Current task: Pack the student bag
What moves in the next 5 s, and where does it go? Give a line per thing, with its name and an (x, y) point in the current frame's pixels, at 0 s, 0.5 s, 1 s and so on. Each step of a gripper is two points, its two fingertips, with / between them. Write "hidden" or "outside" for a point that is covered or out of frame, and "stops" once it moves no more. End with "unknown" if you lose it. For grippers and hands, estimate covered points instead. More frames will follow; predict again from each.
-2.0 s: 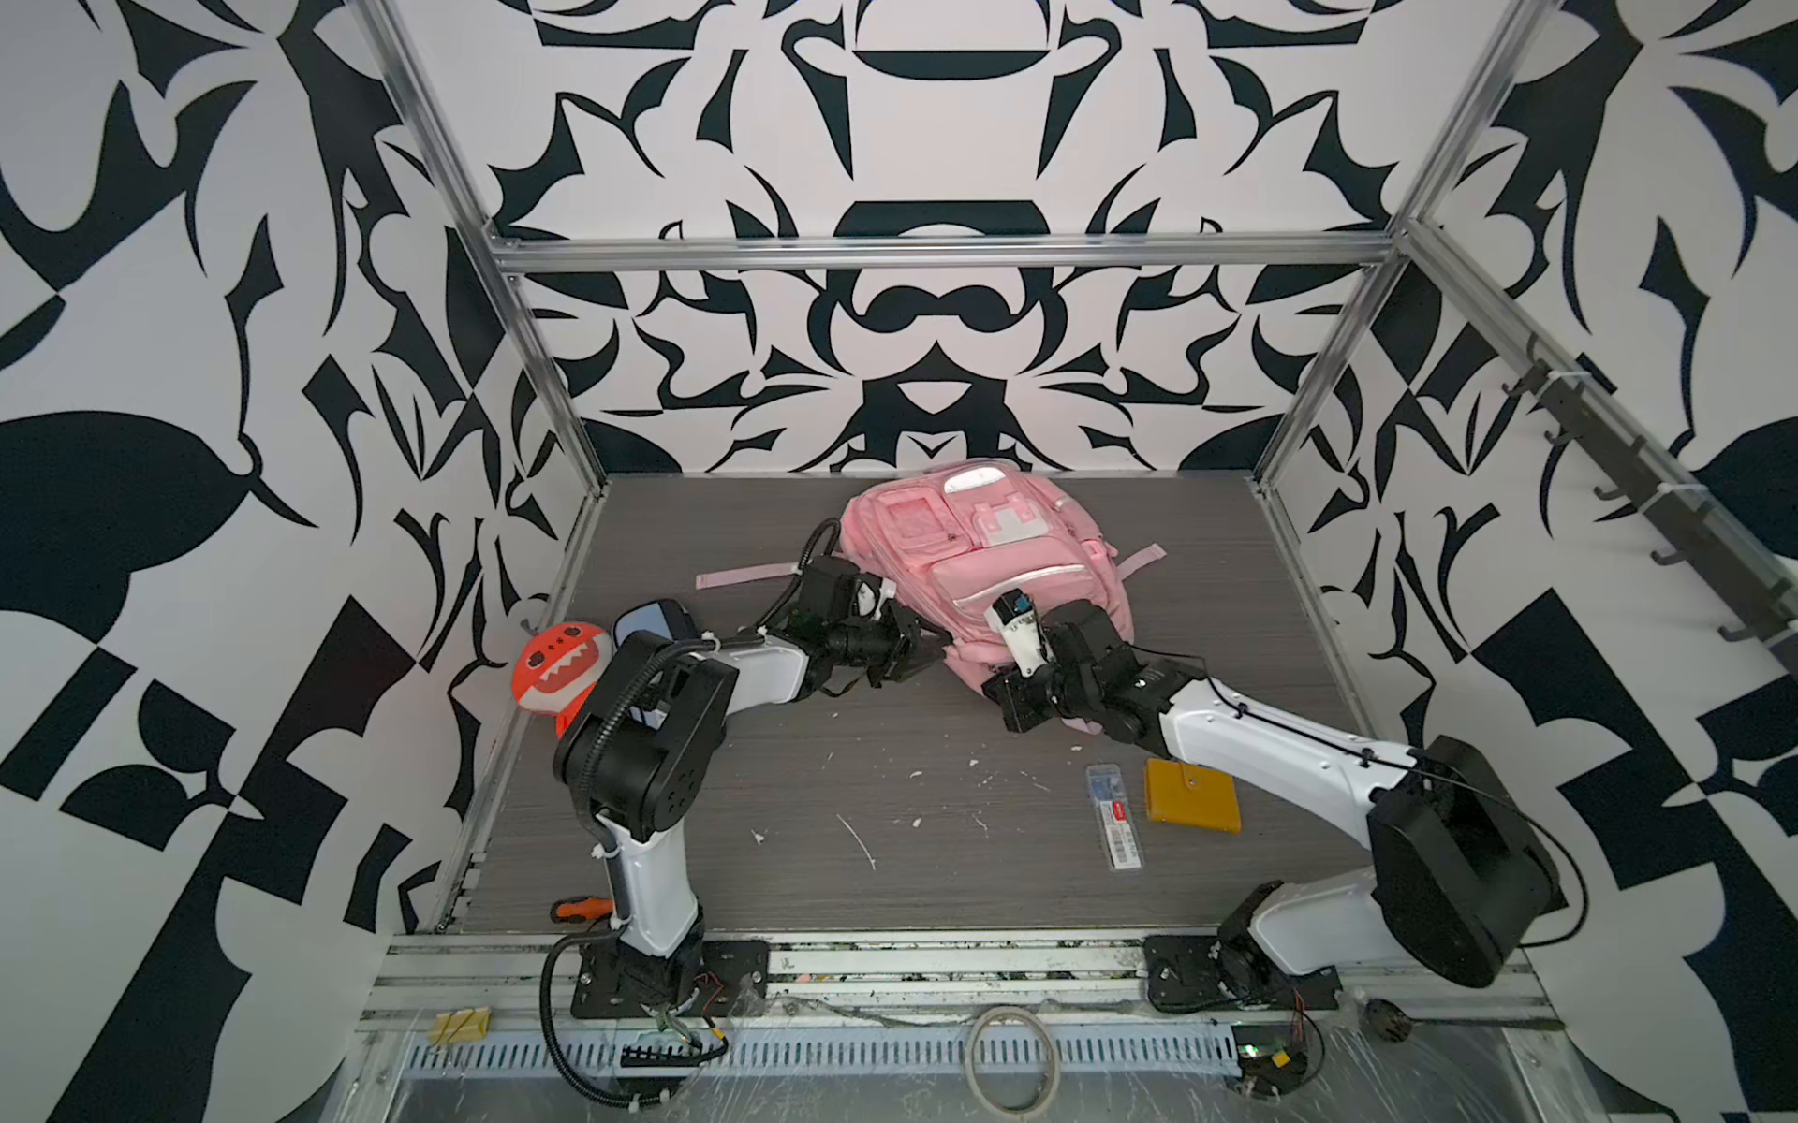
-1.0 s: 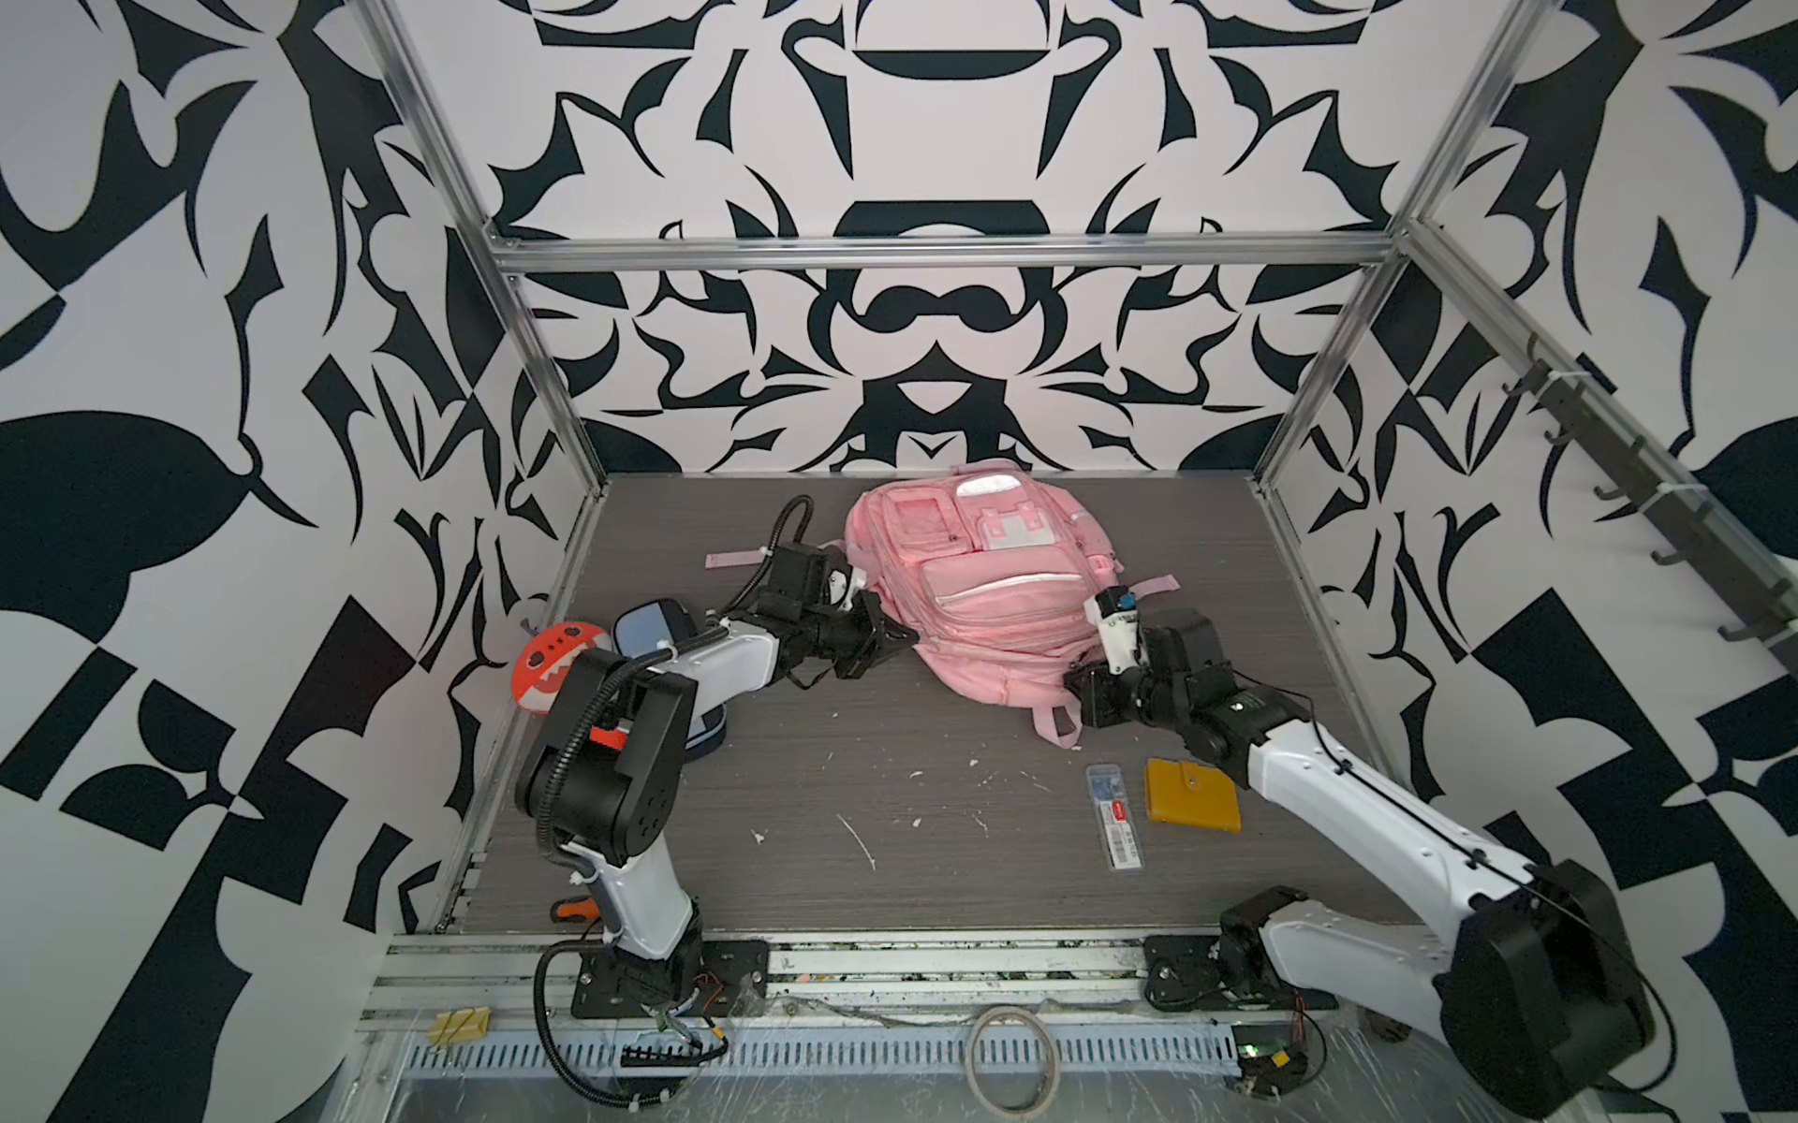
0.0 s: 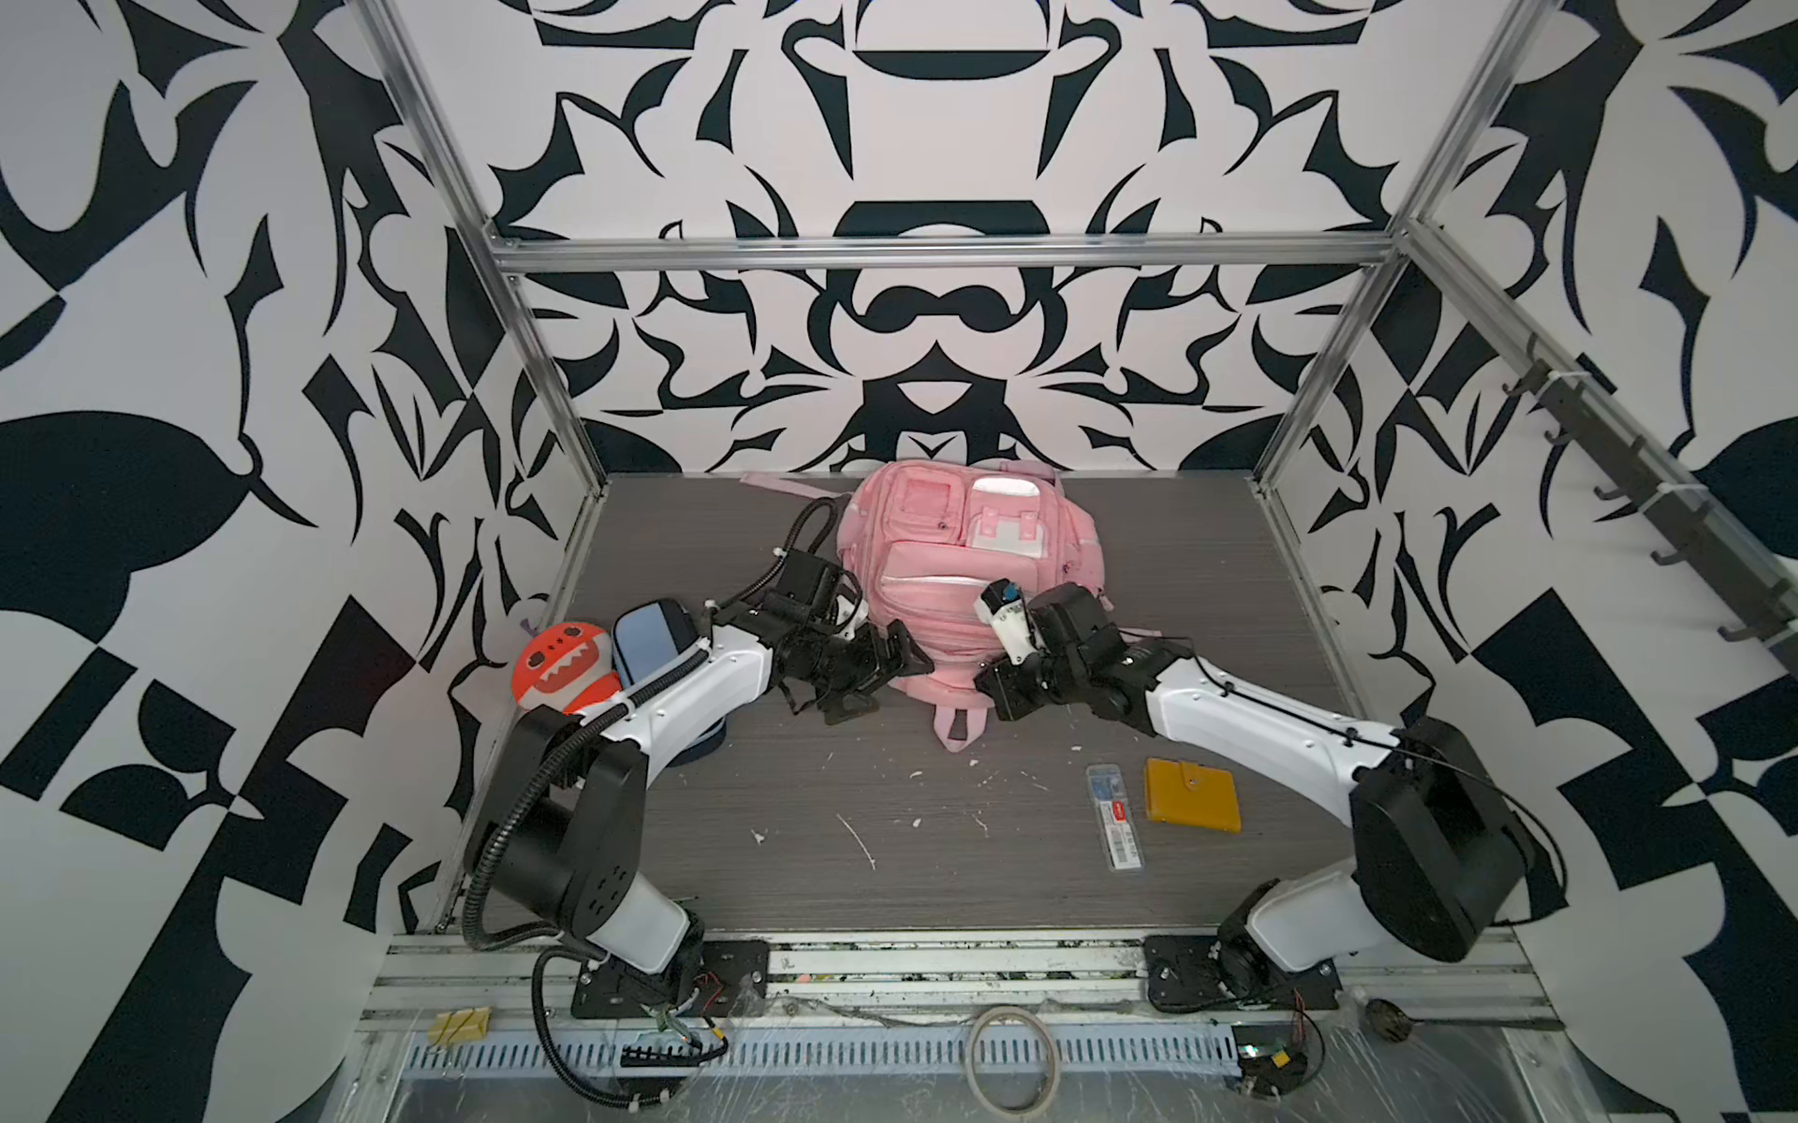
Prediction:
pink backpack: (969, 581) (967, 583) (971, 588) (972, 596) (976, 609) (972, 615) (964, 620) stops
robot's left gripper: (879, 702)/(931, 668) (913, 675)/(929, 660) (917, 662)/(918, 661) (891, 657)/(892, 656) (877, 673)/(879, 673) stops
robot's right gripper: (975, 683)/(977, 682) (948, 701)/(950, 701) (969, 690)/(971, 689) (1057, 672)/(1059, 672) (1099, 673)/(1101, 673) (1097, 672)/(1100, 671) (1094, 669)/(1131, 645) (1063, 642)/(1085, 612) (1048, 644)/(1061, 617) (1043, 663)/(1054, 637) (1040, 675)/(1047, 655)

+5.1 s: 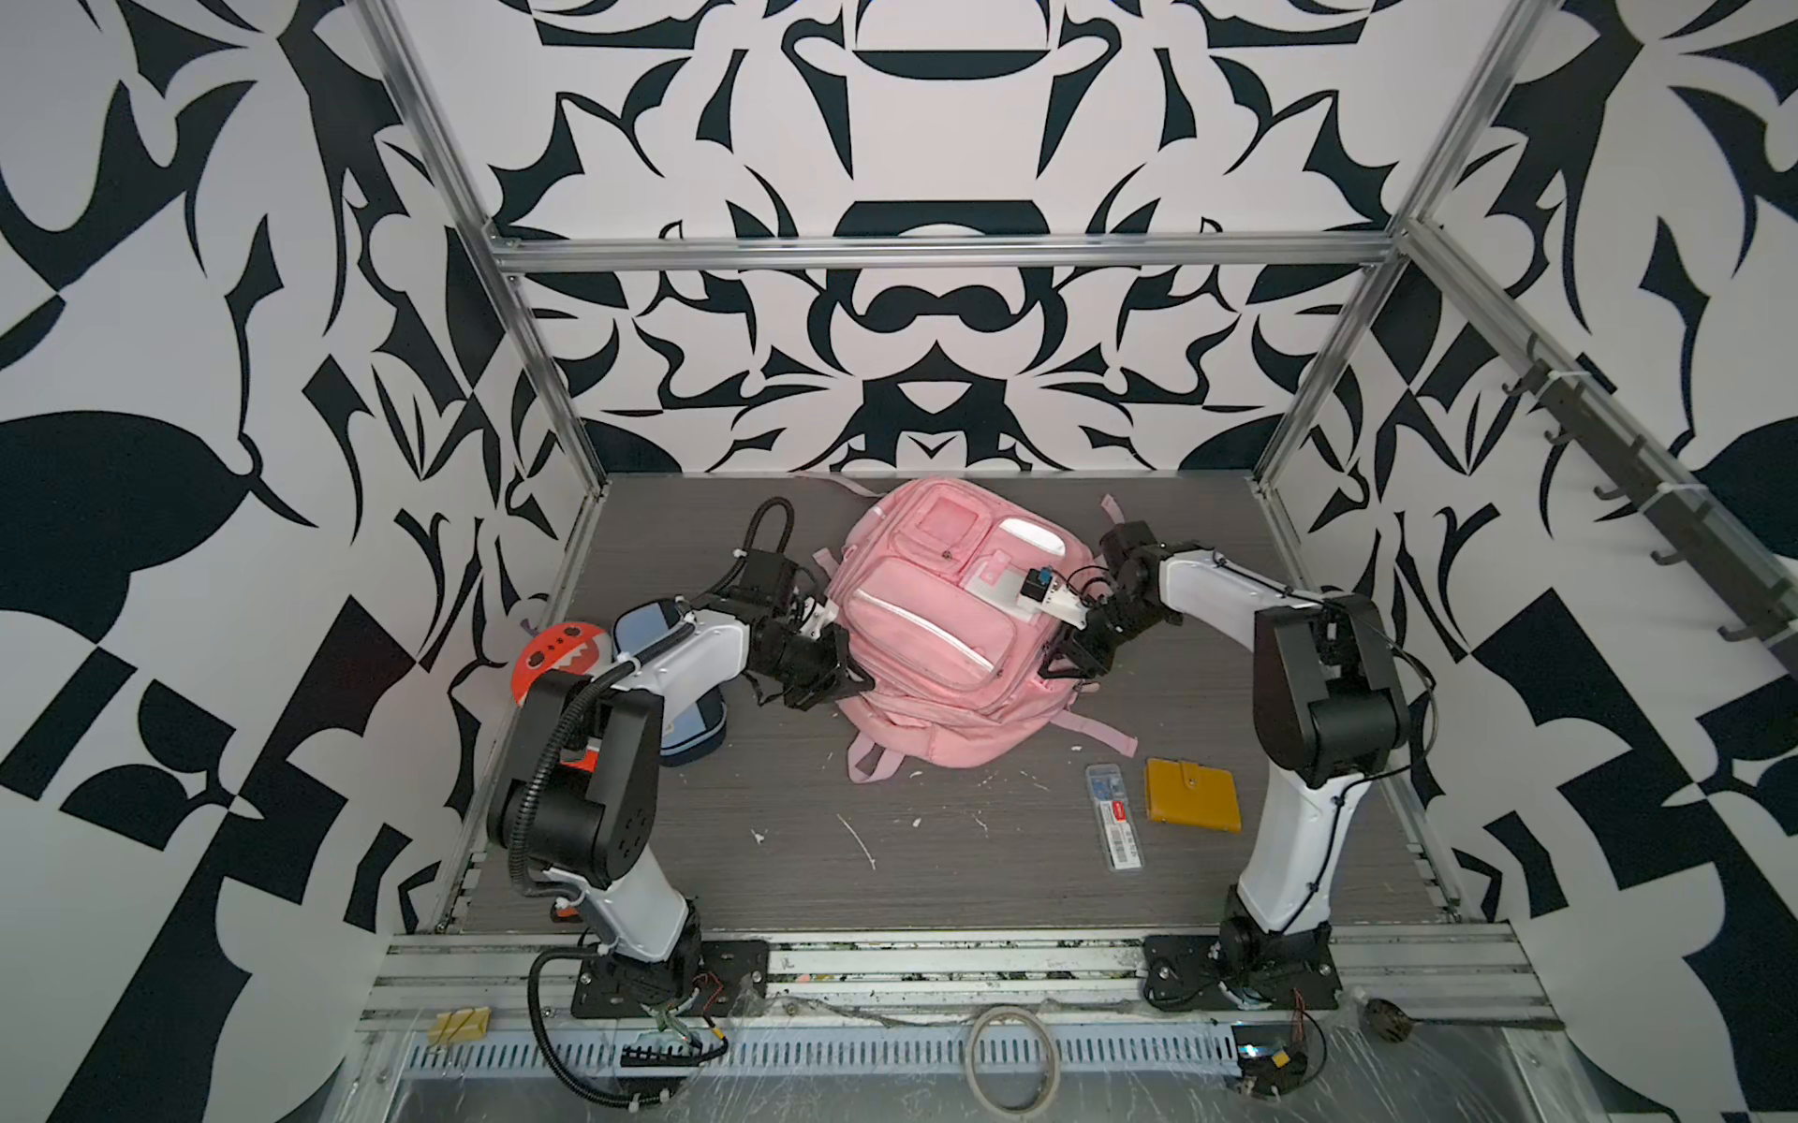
pink backpack: (958, 620) (962, 620) (968, 619) (979, 613) (982, 607) (977, 601) (960, 603) (943, 605) (930, 606) (927, 605) (910, 598)
robot's left gripper: (872, 688)/(873, 687) (872, 687)/(874, 687) (877, 676)/(878, 675) (893, 660)/(894, 659) (867, 696)/(922, 673) (852, 555)/(913, 544) (875, 610)/(928, 602) (899, 617)/(905, 615) (840, 621)/(845, 614) (843, 613)/(846, 605) (860, 658)/(901, 619)
robot's right gripper: (1039, 674)/(1045, 658) (1044, 671)/(1044, 670) (1029, 697)/(1029, 696) (999, 715)/(999, 714) (1029, 681)/(1029, 680) (1035, 676)/(1036, 675) (1041, 674)/(1043, 673) (1054, 673)/(1055, 672) (997, 678)/(997, 677) (947, 683)/(948, 681) (989, 637)/(989, 636)

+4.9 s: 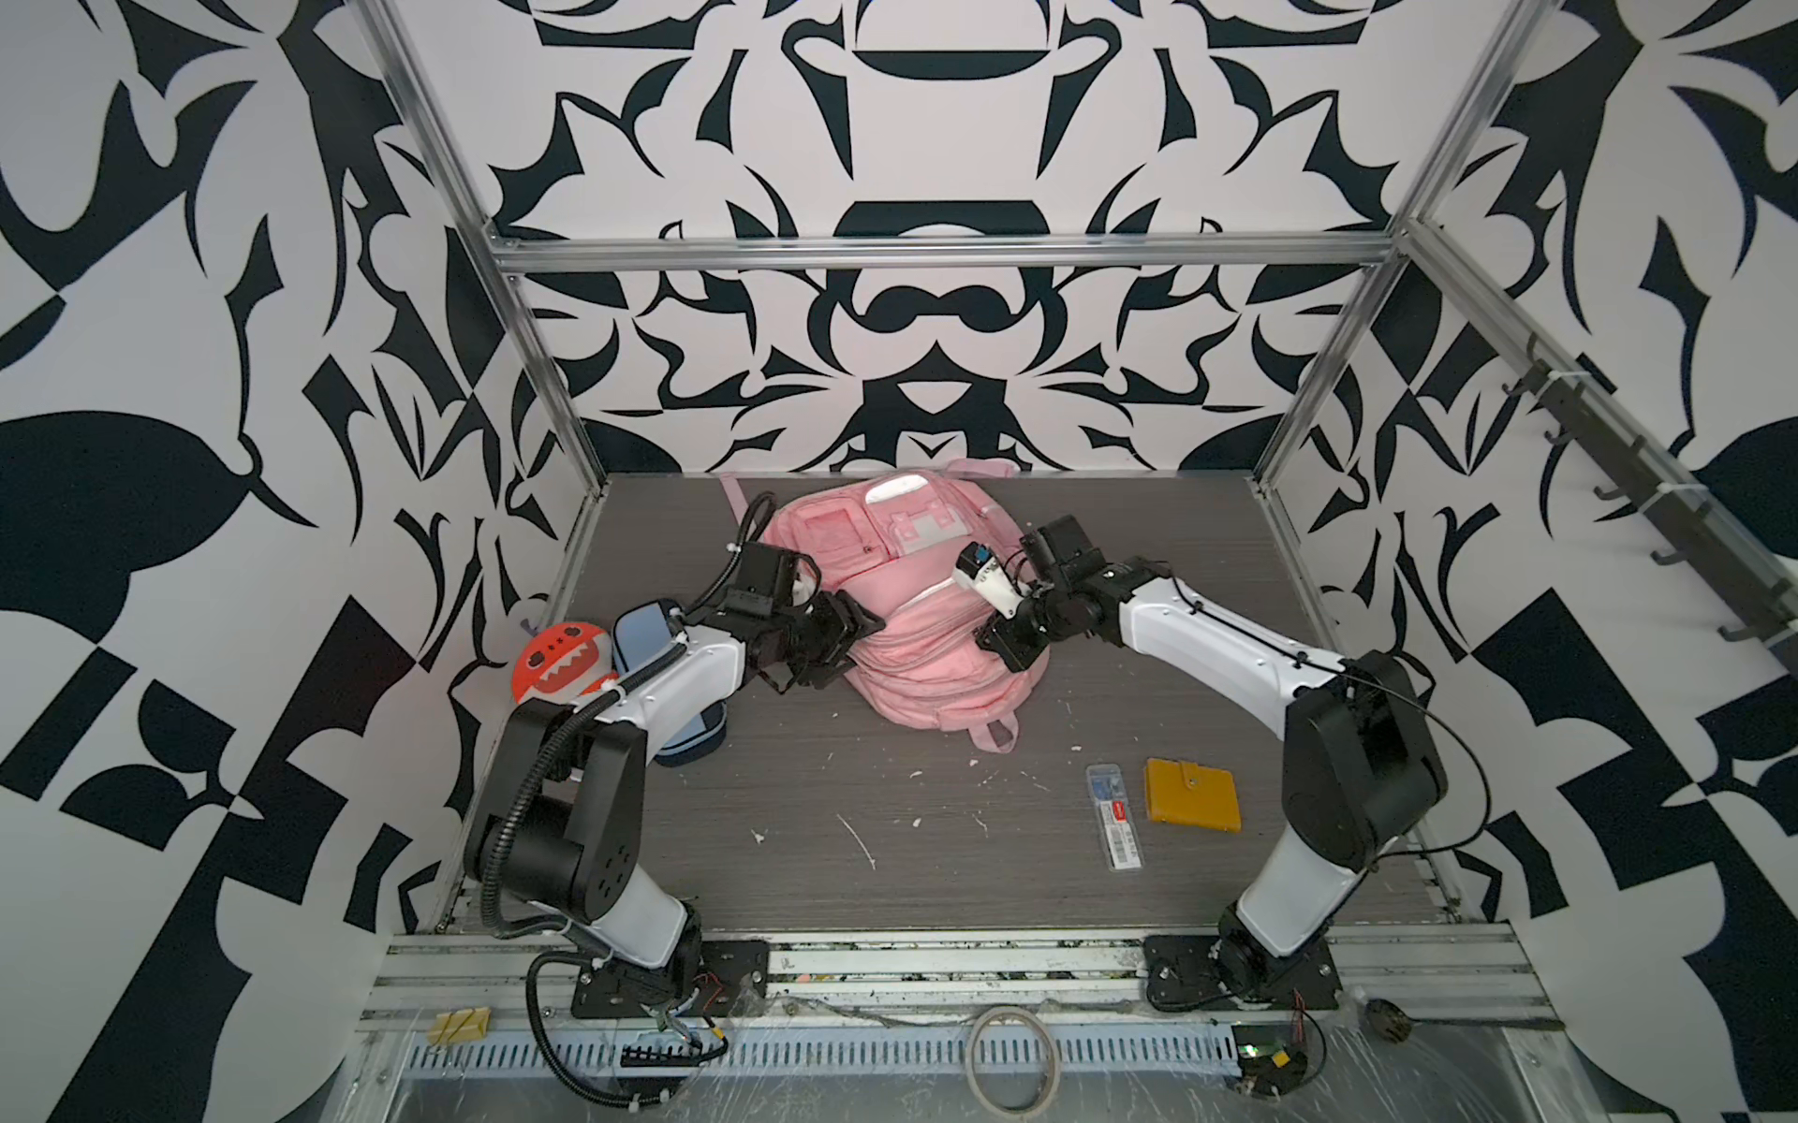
pink backpack: (907, 598) (930, 598) (933, 597) (936, 596) (940, 595) stops
robot's left gripper: (858, 657)/(885, 624) (939, 617)/(991, 640) (961, 612)/(991, 632) (981, 626)/(982, 627) (983, 596)/(985, 596) (996, 564)/(998, 563) (996, 545)/(998, 543) stops
robot's right gripper: (980, 641)/(981, 640) (1032, 622)/(1033, 621) (1037, 626)/(1037, 626) (1041, 627)/(1041, 626) (1042, 618)/(1043, 618) (977, 660)/(977, 659) (949, 640)/(950, 639) (923, 629)/(924, 629) (964, 643)/(965, 642) (928, 650)/(929, 649) (935, 639)/(936, 639)

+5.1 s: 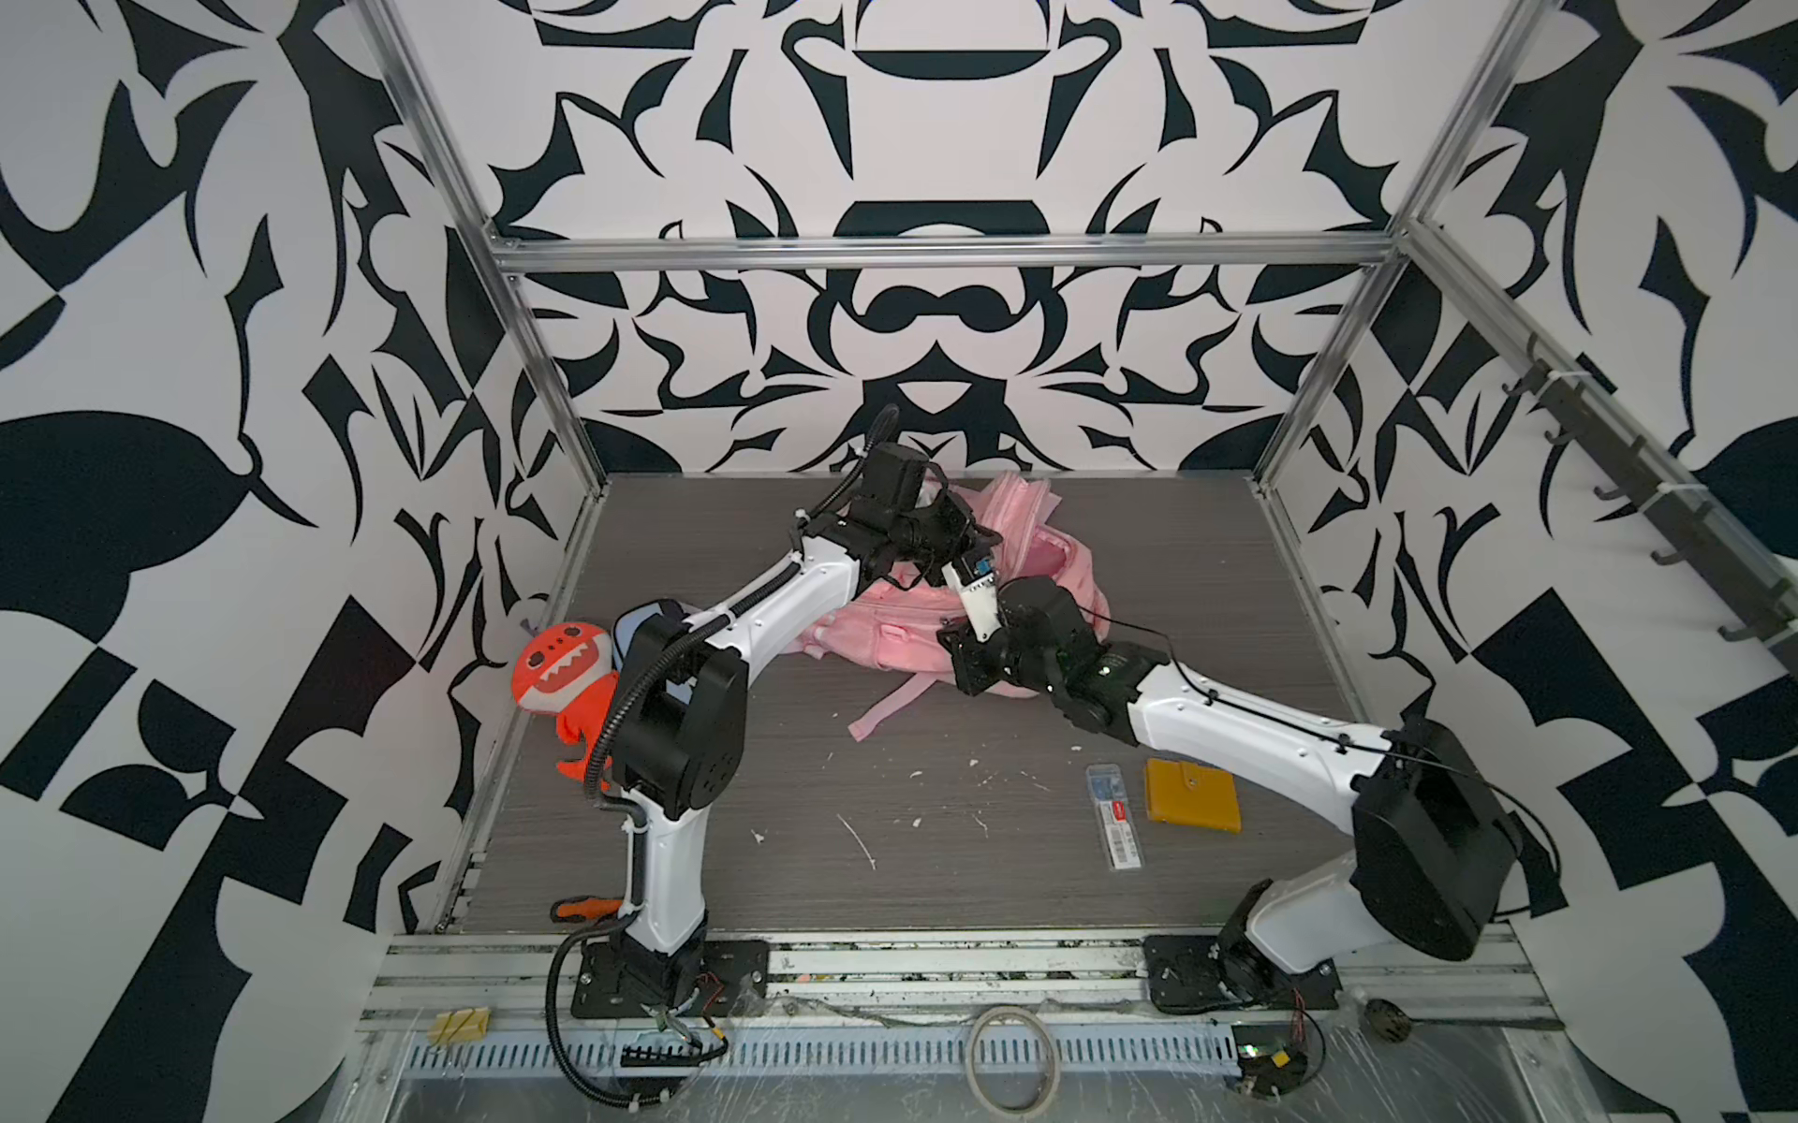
blue pencil case: (669, 677) (669, 677) (669, 677) (669, 677) (669, 677) (669, 677) (669, 677) (671, 675) (683, 669) (712, 657) (796, 591)
robot's left gripper: (1001, 541)/(1002, 539) (1005, 547)/(1006, 546) (993, 544)/(994, 542) (999, 542)/(1000, 540) (993, 535)/(994, 533) (970, 598)/(1001, 582) (732, 659)/(790, 628) (632, 743)/(683, 688) (666, 737)/(695, 703) (697, 712)/(699, 710) (761, 640)/(764, 639)
robot's right gripper: (937, 636)/(938, 636) (943, 643)/(944, 642) (913, 640)/(920, 638) (914, 653)/(914, 653) (1046, 604)/(1081, 598) (1079, 587)/(1119, 594) (1030, 584)/(1087, 583) (942, 609)/(994, 594) (938, 598)/(990, 584) (961, 569)/(1015, 559) (934, 544)/(980, 563)

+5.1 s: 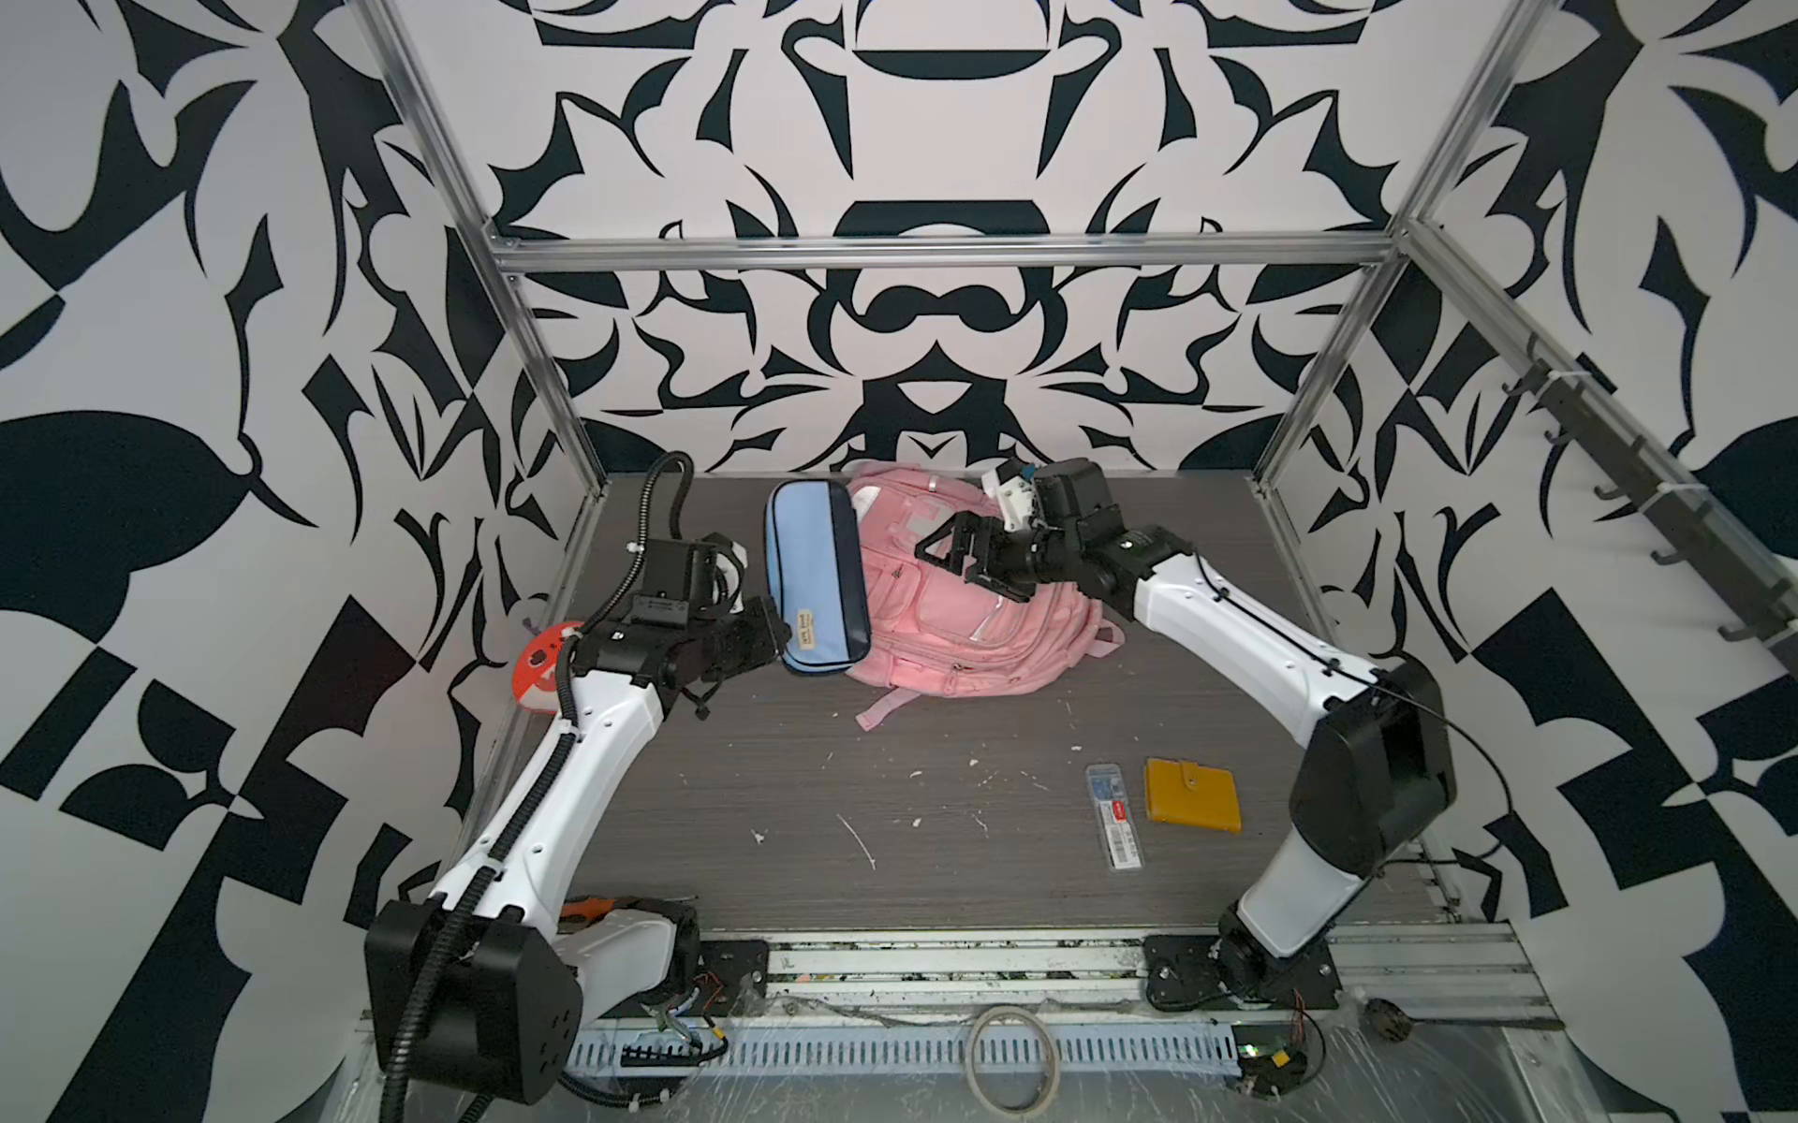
pink backpack: (935, 581) (935, 581) (935, 581) (935, 581) (935, 583) (935, 584) (932, 592) (929, 605) (930, 608) stops
blue pencil case: (815, 576) (896, 533) (967, 523) (1163, 498) (1178, 529) (1194, 561) (1163, 568) (1086, 567) (1020, 576) hidden hidden
robot's left gripper: (784, 633)/(787, 632) (870, 590)/(872, 589) (870, 587)/(909, 572) (974, 571)/(1025, 576) (1012, 605)/(1036, 616) (1016, 611)/(1019, 612) (975, 548)/(978, 549) stops
robot's right gripper: (917, 552)/(961, 573) (900, 563)/(929, 579) (963, 560)/(965, 561) (1177, 543)/(1180, 544) (1189, 587)/(1193, 589) (1193, 603)/(1197, 605) (1168, 609)/(1172, 611) (1072, 603)/(1075, 604) (1015, 609)/(1017, 611) (960, 605)/(963, 607) (973, 596)/(997, 613)

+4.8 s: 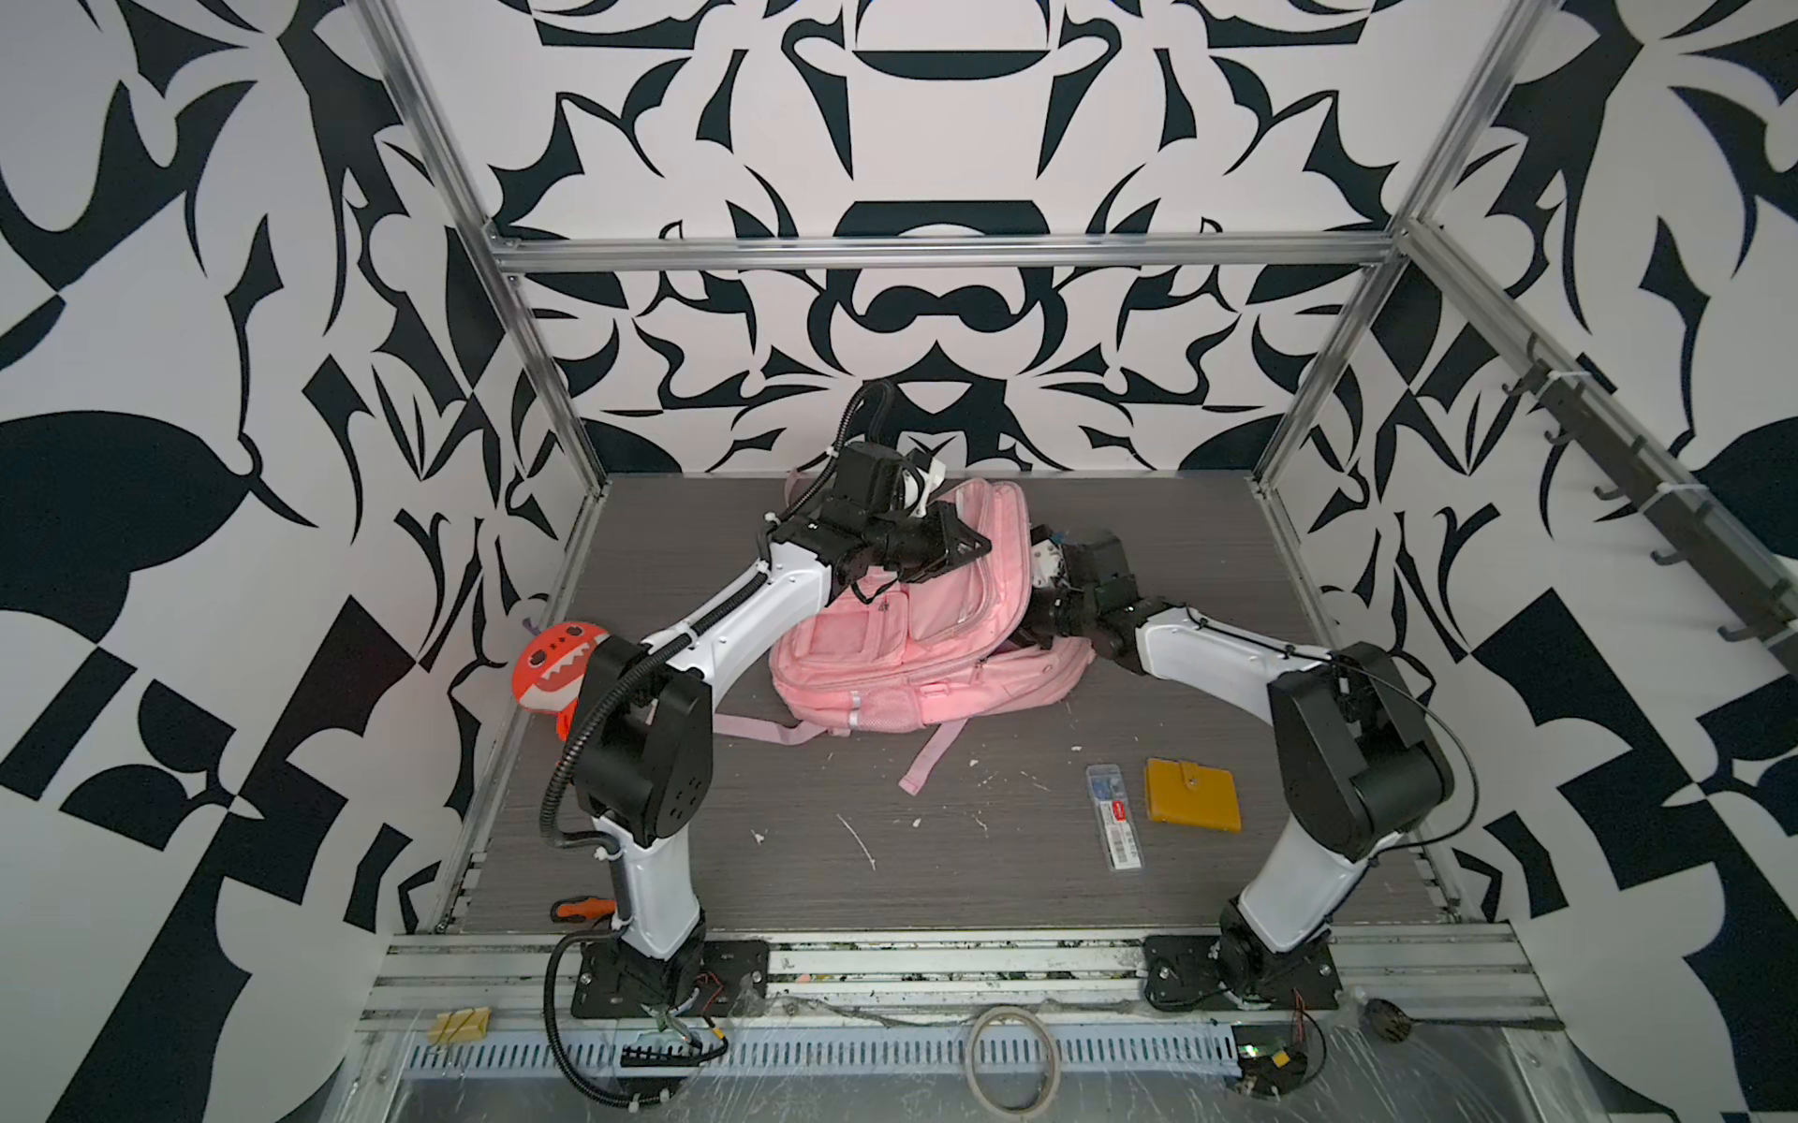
robot's left gripper: (987, 546)/(989, 545) (981, 564)/(983, 563) (975, 571)/(977, 570) (978, 573)/(980, 573) (980, 578)/(989, 574) (898, 657)/(934, 646) (818, 733)/(871, 694) (849, 706)/(872, 682) (867, 694)/(874, 686) (849, 698)/(885, 658) (857, 661)/(858, 660)
robot's right gripper: (961, 601)/(979, 616) (1027, 572)/(1053, 592) (1012, 570)/(1023, 578) (966, 586)/(977, 593) (1078, 560)/(1106, 574) (1016, 661)/(1051, 651) (959, 732)/(1002, 716) (953, 714)/(988, 705) (966, 707)/(985, 702) stops

